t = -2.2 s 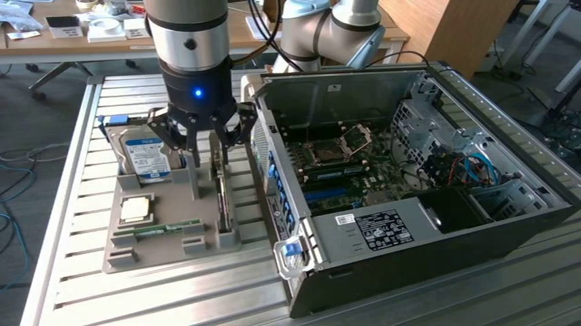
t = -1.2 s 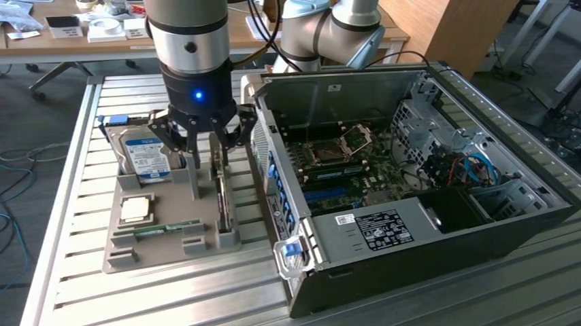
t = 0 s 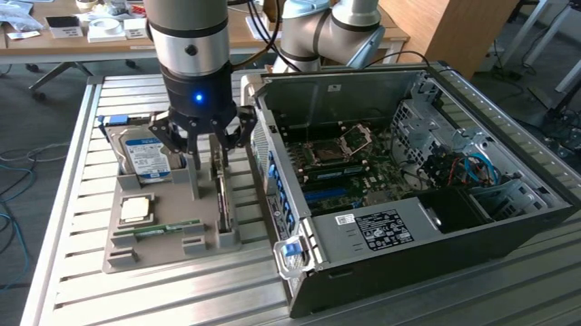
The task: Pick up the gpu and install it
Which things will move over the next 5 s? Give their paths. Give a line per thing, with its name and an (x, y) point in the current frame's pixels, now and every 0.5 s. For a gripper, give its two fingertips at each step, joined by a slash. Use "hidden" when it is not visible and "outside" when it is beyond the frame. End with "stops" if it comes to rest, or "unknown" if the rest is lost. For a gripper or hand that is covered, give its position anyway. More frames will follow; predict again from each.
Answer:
gripper: (225, 163)/(200, 166) (225, 165)/(200, 167) (226, 168)/(201, 170) (226, 169)/(201, 171) (226, 170)/(201, 173) (226, 172)/(201, 175) (226, 173)/(202, 176) (227, 173)/(203, 176) stops

